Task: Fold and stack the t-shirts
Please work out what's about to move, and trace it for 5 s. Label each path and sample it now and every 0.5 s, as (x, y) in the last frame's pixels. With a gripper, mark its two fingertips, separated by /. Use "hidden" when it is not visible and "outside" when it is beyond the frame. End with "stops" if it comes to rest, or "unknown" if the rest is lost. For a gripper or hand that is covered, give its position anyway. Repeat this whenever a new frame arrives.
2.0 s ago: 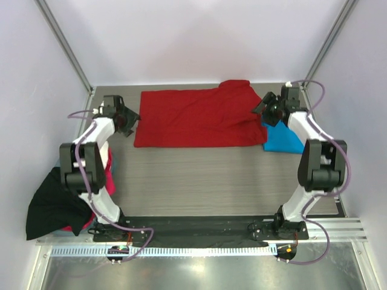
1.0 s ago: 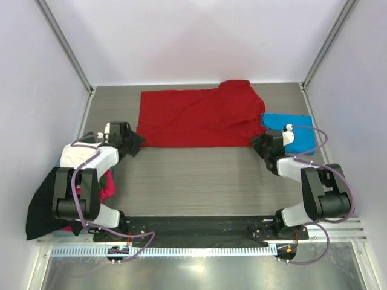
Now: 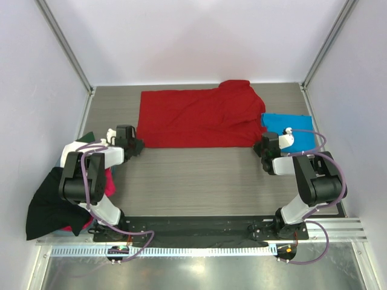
red t-shirt: (203, 117) (197, 119) (195, 120) (194, 121) (194, 121) (194, 109) (194, 110) (193, 119) (195, 120) (192, 127) (197, 76)
robot's left gripper: (142, 145)/(142, 145) (134, 147)/(134, 147) (130, 149)/(130, 149) (130, 149)/(130, 149) (130, 149)/(130, 149) (128, 134)/(128, 134) (120, 117)/(120, 117) (112, 110)/(112, 110) (88, 93)/(88, 93) (106, 80)/(106, 80) (98, 38)/(98, 38)
robot's right gripper: (257, 143)/(257, 143) (257, 140)/(261, 145) (259, 140)/(265, 147) (249, 148)/(253, 154) (249, 147)/(250, 147) (254, 131)/(254, 131) (267, 112)/(267, 112) (275, 107)/(275, 107) (313, 85)/(313, 85) (284, 72)/(284, 72) (300, 30)/(300, 30)

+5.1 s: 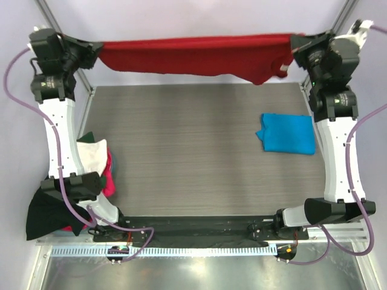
red t-shirt: (200, 57) (199, 119) (198, 128) (198, 136) stops
folded blue t-shirt: (288, 134) (288, 134) (288, 134) (288, 134) (288, 134) (288, 134) (298, 133) stops
robot's left gripper: (102, 45)/(102, 45) (134, 141)/(134, 141) (131, 157)/(131, 157) (125, 161)/(127, 156) (119, 159)/(128, 142) (126, 150)/(136, 134) (125, 149)/(136, 133) (128, 124)/(139, 109) (131, 104)/(143, 92) (132, 108)/(143, 99) (133, 109)/(144, 102)
robot's right gripper: (292, 39)/(292, 39) (261, 137)/(261, 137) (263, 154)/(263, 154) (259, 167)/(264, 174) (266, 139)/(268, 142) (261, 136)/(261, 136) (273, 138)/(274, 139) (260, 104)/(265, 110) (246, 93)/(254, 100) (239, 94)/(245, 98) (238, 97)/(239, 97)

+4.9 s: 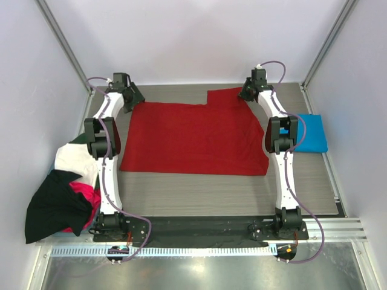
red t-shirt: (197, 137) (197, 137) (197, 137) (197, 137) (197, 137) (196, 138) (195, 140) (195, 142) (195, 146) (195, 148) (195, 150)
robot's left gripper: (133, 109)/(144, 102) (133, 107)/(142, 100) (136, 104)/(139, 102) (136, 106)/(136, 106) (135, 103)/(135, 103) (135, 107)/(135, 107) (131, 107)/(131, 107) (129, 111)/(129, 111) (129, 120)/(129, 120) (127, 123)/(127, 123) (121, 140)/(127, 133)
robot's right gripper: (237, 96)/(239, 97) (238, 97)/(238, 97) (237, 97)/(237, 97) (234, 97)/(235, 97) (239, 87)/(239, 87) (241, 97)/(241, 97) (245, 102)/(245, 102) (249, 109)/(249, 109) (250, 128)/(250, 128) (252, 130)/(252, 130) (249, 152)/(257, 155)

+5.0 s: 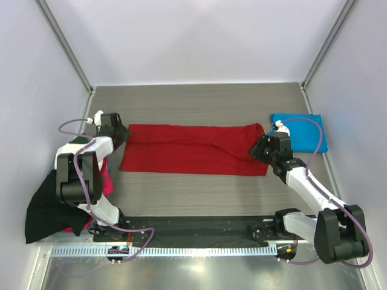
robot's left gripper: (121, 140)/(127, 133) (131, 121)/(137, 117) (156, 122)/(161, 119) (171, 127)/(174, 125) (170, 128)/(173, 126) (161, 127)/(164, 126) (185, 118)/(190, 117) (205, 130)/(209, 129) (208, 135)/(212, 135) stops
robot's right gripper: (249, 151)/(257, 154) (225, 136)/(232, 138) (188, 130)/(189, 130) (183, 140)/(183, 140) (183, 152)/(184, 152) (209, 131)/(213, 131) (222, 136)/(231, 138) (223, 135)/(231, 136) (221, 133)/(228, 133) (222, 133)/(223, 133) (216, 155)/(222, 155)

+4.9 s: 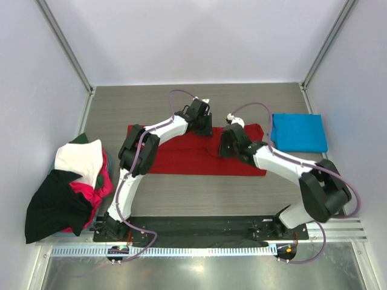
robot's left gripper: (209, 135)/(213, 135) (208, 136)/(213, 136) (203, 132)/(216, 133) (218, 148)/(228, 154) (224, 147)/(233, 153) (232, 148)/(236, 152) (234, 153)/(234, 153) (228, 156)/(228, 156) (222, 168)/(225, 172) (220, 161)/(227, 168) (232, 150)/(240, 155)
robot's right gripper: (218, 151)/(222, 152) (226, 140)/(237, 142) (246, 139)/(256, 142) (252, 147)/(261, 150) (259, 141)/(266, 145) (252, 129)/(252, 129) (249, 136)/(249, 136) stops

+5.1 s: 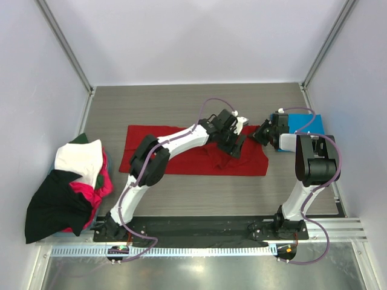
robot's left gripper: (231, 153)/(240, 158) (233, 158)/(241, 160) (234, 165)/(242, 167) (243, 171)/(248, 173) (230, 160)/(238, 164) (209, 164)/(216, 165) (208, 166)/(213, 166) (211, 168)/(215, 168) (216, 168)/(216, 168) (213, 167)/(213, 167) (209, 165)/(209, 165)
robot's right gripper: (249, 136)/(249, 136) (249, 136)/(249, 136) (249, 137)/(249, 137) (249, 137)/(249, 137) (251, 136)/(251, 136) (239, 144)/(239, 144) (230, 155)/(230, 155) (228, 156)/(228, 156) (227, 157)/(227, 157) (228, 159)/(228, 159) (229, 160)/(229, 160)

